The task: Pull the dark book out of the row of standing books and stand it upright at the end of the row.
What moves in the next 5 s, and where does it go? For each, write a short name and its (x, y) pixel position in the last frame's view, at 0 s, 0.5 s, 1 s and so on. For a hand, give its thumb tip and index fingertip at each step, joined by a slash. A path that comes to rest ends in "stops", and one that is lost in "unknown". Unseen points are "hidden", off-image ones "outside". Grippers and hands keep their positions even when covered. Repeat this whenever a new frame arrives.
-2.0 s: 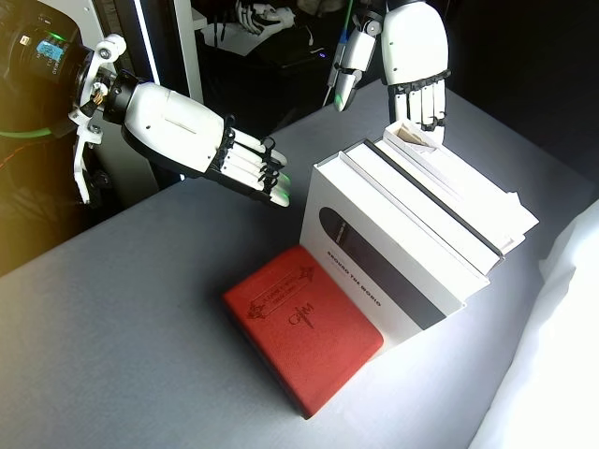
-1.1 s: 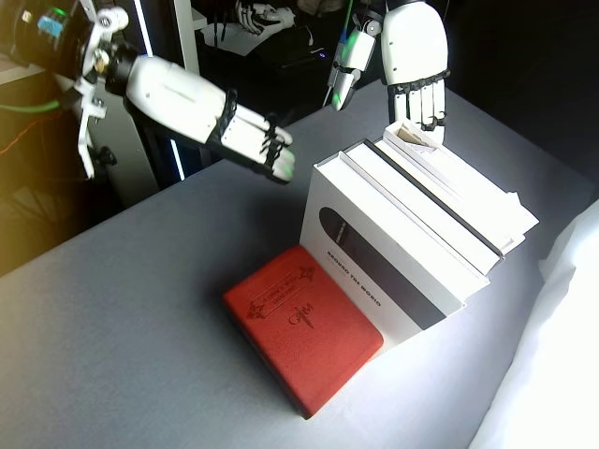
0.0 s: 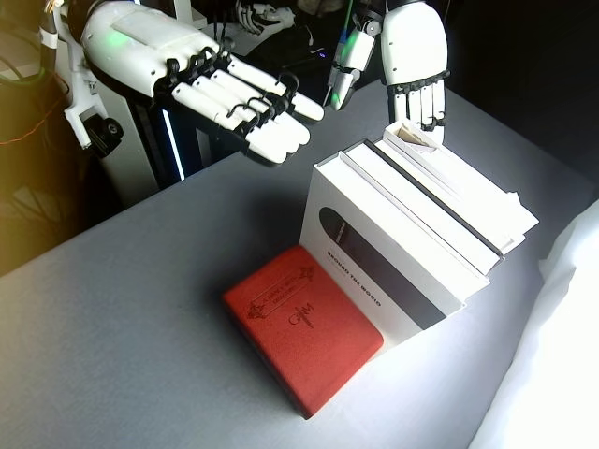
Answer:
left robot hand: (217, 112)/(323, 115) (240, 107)/(344, 104) (255, 118)/(364, 117) (270, 130)/(384, 130) (285, 148)/(398, 147) (283, 149)/(393, 150) (281, 147)/(389, 149) (275, 136)/(382, 139) (268, 126)/(375, 129) (265, 130)/(372, 135) (261, 134)/(369, 142)

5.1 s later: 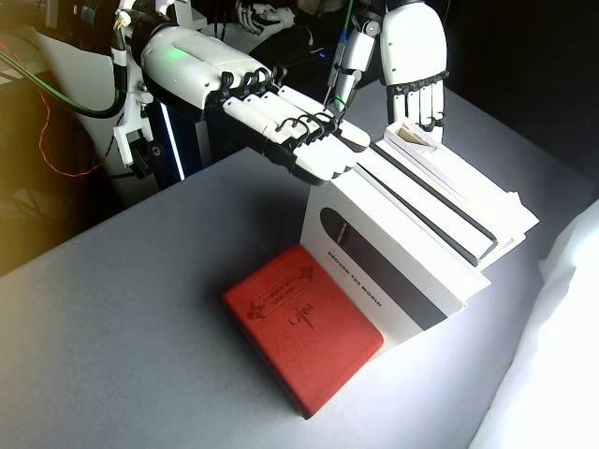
dark hardcover book: (387, 234) (387, 234) (386, 231) (379, 217) (367, 200) (355, 184) (331, 168) (316, 164) (304, 164) (294, 170) (288, 178)
left robot hand: (260, 135)/(369, 143) (260, 138)/(369, 143) (258, 136)/(366, 141) (248, 124)/(353, 128) (236, 112)/(335, 115) (223, 101)/(317, 101) (206, 96)/(286, 100) (198, 102)/(269, 109) (194, 113)/(257, 121) (191, 128)/(248, 139) (187, 135)/(241, 149)

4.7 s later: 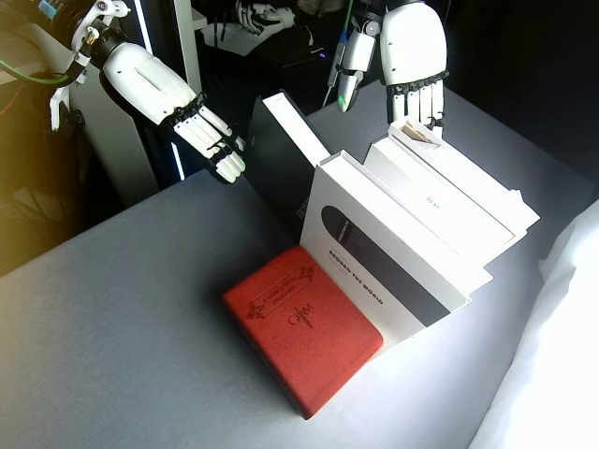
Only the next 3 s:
left robot hand: (189, 133)/(244, 146) (185, 137)/(239, 151) (185, 135)/(237, 149) (189, 122)/(241, 129) (191, 115)/(245, 122) (193, 109)/(249, 120) (194, 104)/(253, 117)

